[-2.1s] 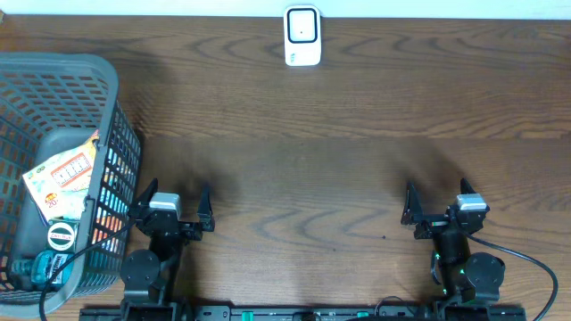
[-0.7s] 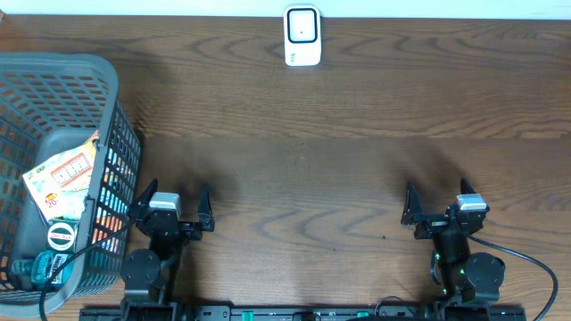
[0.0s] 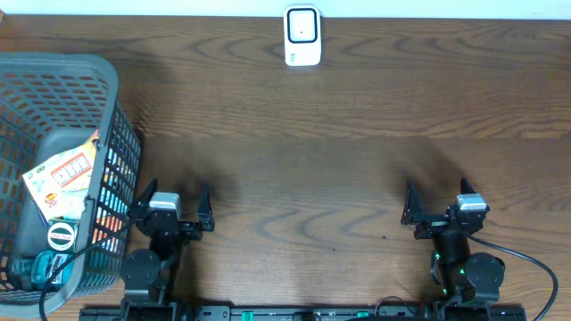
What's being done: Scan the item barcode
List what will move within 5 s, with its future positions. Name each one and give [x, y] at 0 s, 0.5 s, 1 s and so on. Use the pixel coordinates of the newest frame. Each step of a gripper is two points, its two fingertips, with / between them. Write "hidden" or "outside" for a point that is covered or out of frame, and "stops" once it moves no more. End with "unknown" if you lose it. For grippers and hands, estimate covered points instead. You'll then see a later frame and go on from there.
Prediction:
left gripper: [155, 178]/[207, 184] [155, 178]/[207, 184] [165, 178]/[215, 185] [175, 154]/[225, 170] [133, 150]/[180, 164] [77, 151]/[120, 160] [22, 152]/[61, 156] [22, 187]/[59, 190] [34, 207]/[69, 209] [39, 213]/[72, 215] [43, 219]/[76, 221]

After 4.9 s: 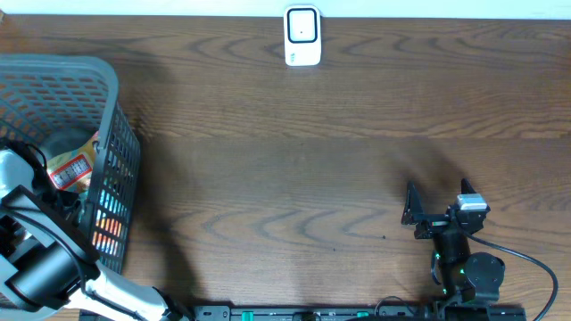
small orange packet: [107, 234] [106, 239] [106, 239] [106, 239] [105, 242] [104, 245] [103, 246] [103, 246] [103, 246] [103, 246] hidden
left gripper: [43, 218]/[76, 221] [43, 221]/[76, 223] [41, 221]/[74, 223] [40, 221]/[73, 223] [38, 230]/[72, 233] [35, 234]/[69, 237] [34, 227]/[64, 232] [37, 220]/[66, 225] [25, 203]/[54, 208] [2, 169]/[32, 175] [207, 114]/[230, 129]

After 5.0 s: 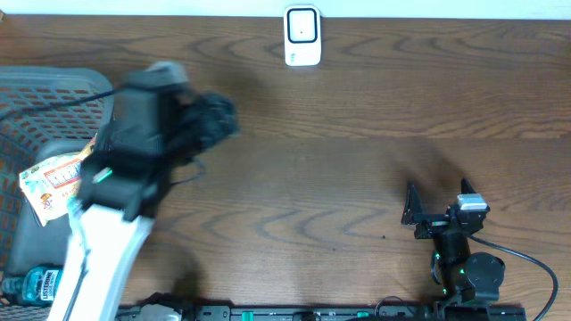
small green box with white round logo: hidden [271, 147] [277, 159] stops
light teal wipes packet: [98, 207] [98, 207] [98, 207] [98, 207] [99, 207] [101, 208] [104, 208] [105, 209] [105, 209] [102, 208] [75, 176]
left gripper: [207, 114]/[230, 129] [260, 143]/[285, 153] [265, 150]/[290, 167] [263, 147]/[291, 167] [236, 147]/[265, 168] [170, 152]/[199, 171] [104, 157]/[133, 175] [64, 166]/[92, 182] [69, 184]/[91, 195] [73, 198]/[87, 204] [44, 174]/[56, 179]

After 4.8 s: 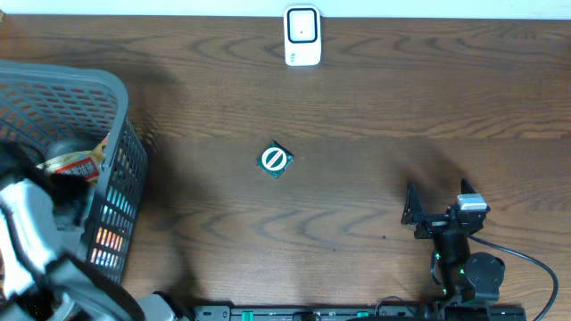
light teal wipes packet: [98, 208] [40, 128] [225, 142] [304, 153] [312, 164] [319, 174] stops
left gripper: [68, 198]/[80, 203] [7, 138]/[20, 143] [206, 138]/[216, 144] [292, 145]/[302, 151] [303, 155]/[314, 161] [314, 166]/[327, 172] [312, 160]/[341, 171] [196, 91]/[217, 122] [31, 143]/[55, 160] [50, 151]/[71, 164] [69, 159]/[86, 167]

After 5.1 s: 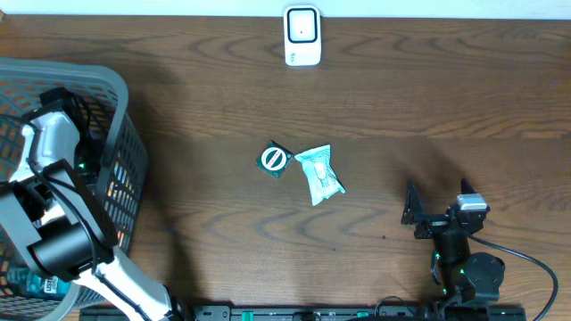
yellow snack bag: hidden hidden [66, 132] [187, 79] [328, 103] [363, 137] [366, 144] [372, 145] [381, 148] [378, 151] [378, 153]
left gripper: [73, 160]/[89, 168] [48, 156]/[61, 163] [64, 133]/[77, 141] [195, 94]/[206, 103] [328, 117]/[337, 125] [358, 147]/[369, 152] [356, 151]/[368, 157] [356, 150]/[368, 158] [357, 144]/[369, 155] [355, 107]/[361, 129] [354, 95]/[358, 121]

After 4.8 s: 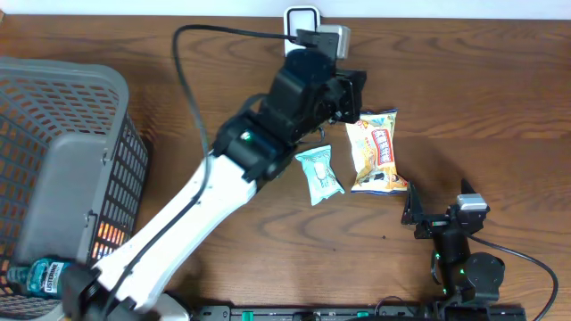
yellow snack bag: [376, 152] [383, 155] [390, 157] stops
small orange packet: [109, 243] [109, 243] [109, 243] [109, 243] [109, 243] [109, 243] [109, 243] [106, 233] [77, 188] [134, 163] [272, 164]
left gripper: [353, 85]/[356, 114] [354, 110]/[360, 132] [355, 135]/[365, 150] [250, 129]/[264, 145] [76, 103]/[94, 125] [61, 178]/[82, 189] [76, 203]/[98, 221] [80, 206]/[97, 218] [57, 171]/[68, 190] [120, 153]/[133, 171] [266, 156]/[285, 166]

